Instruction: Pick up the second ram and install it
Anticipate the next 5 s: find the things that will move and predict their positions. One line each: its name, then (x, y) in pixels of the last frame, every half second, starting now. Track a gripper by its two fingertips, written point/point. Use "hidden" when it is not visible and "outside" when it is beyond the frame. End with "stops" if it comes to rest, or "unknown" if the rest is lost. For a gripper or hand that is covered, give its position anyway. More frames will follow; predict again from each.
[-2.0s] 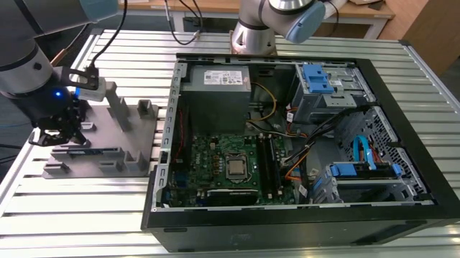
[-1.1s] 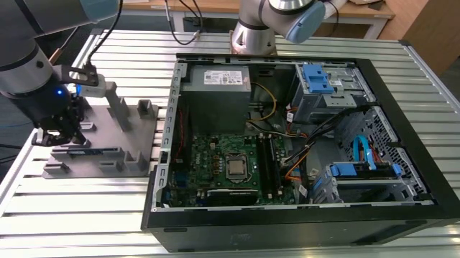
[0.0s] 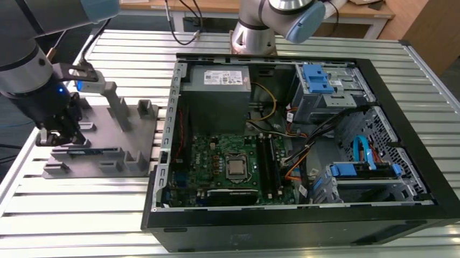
gripper: (79, 142)/(79, 142) (79, 142)/(79, 142) (79, 142)/(78, 143) (79, 142)/(78, 143) (79, 140)/(78, 145) (79, 141)/(77, 147) (81, 144)/(79, 149) (83, 146)/(82, 152) (85, 148)/(84, 153) stops

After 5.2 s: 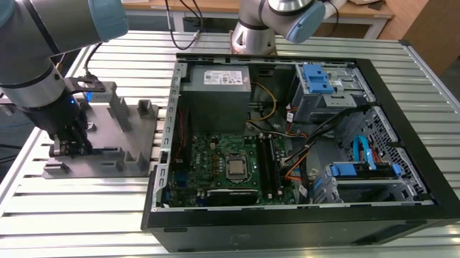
RAM stick: (86, 151) (86, 151) (86, 151) (86, 150) (86, 150) (84, 148) (83, 146) (82, 145) (81, 143) (80, 141) (79, 140)
gripper: (86, 149)/(85, 154) (86, 151)/(85, 153) (86, 151)/(85, 152) (86, 151)/(85, 152) (85, 150)/(85, 152) (84, 148)/(83, 150) (82, 146)/(82, 147) (81, 144)/(80, 145) (80, 142)/(79, 144) stops

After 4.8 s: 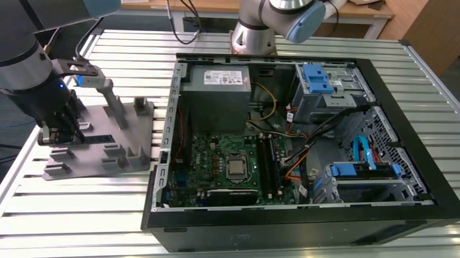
RAM stick: (79, 140) (78, 139) (77, 137) (75, 135) (74, 133) (74, 132) (73, 130) (72, 128) (70, 127) (69, 125) (67, 123)
gripper: (78, 140)/(78, 142) (77, 138)/(76, 140) (75, 137)/(75, 138) (74, 134)/(73, 136) (73, 133)/(72, 135) (72, 131)/(71, 133) (70, 130)/(70, 132) (69, 128)/(68, 130) (68, 126)/(67, 128) (66, 124)/(65, 126) (64, 122)/(64, 124)

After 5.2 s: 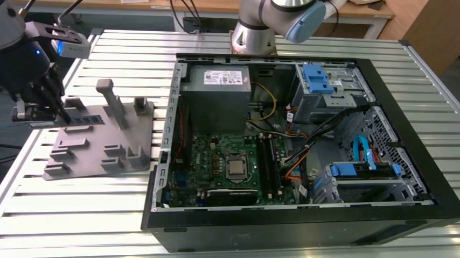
RAM stick: (66, 122) (64, 119) (61, 116) (58, 113) (54, 110) (51, 107) (47, 105) (44, 100) (40, 94) (33, 87) (28, 78)
gripper: (64, 121)/(63, 123) (61, 119)/(61, 120) (60, 116)/(59, 118) (57, 113)/(56, 115) (54, 109)/(54, 111) (52, 107)/(51, 108) (49, 103)/(48, 105) (46, 99)/(45, 100) (41, 93)/(40, 94) (36, 86)/(35, 88) (30, 78)/(29, 80)

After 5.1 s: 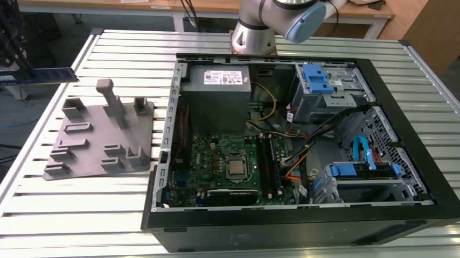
RAM stick: (27, 77) (26, 75) (27, 75) (31, 75) (35, 75) (43, 75) (50, 75) (57, 75) (64, 75) (74, 75) (85, 76)
gripper: (29, 77)/(28, 78) (27, 75)/(26, 76) (27, 74)/(26, 76) (29, 74)/(28, 76) (38, 75)/(37, 77) (47, 75)/(47, 77) (53, 75)/(52, 77) (60, 76)/(59, 77) (68, 76)/(67, 78) (77, 76)/(77, 78) (87, 76)/(87, 78)

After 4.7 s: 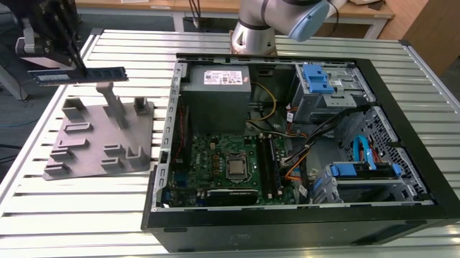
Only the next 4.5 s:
RAM stick: (78, 75) (89, 76) (99, 76) (109, 76) (118, 76) (126, 76) (134, 77) (142, 77) (152, 77) (161, 77)
gripper: (81, 76)/(81, 78) (92, 76)/(92, 78) (103, 76)/(103, 78) (112, 77)/(111, 79) (120, 77)/(120, 79) (128, 77)/(128, 79) (135, 77)/(135, 79) (143, 77)/(143, 79) (152, 77)/(152, 79) (165, 78)/(165, 80)

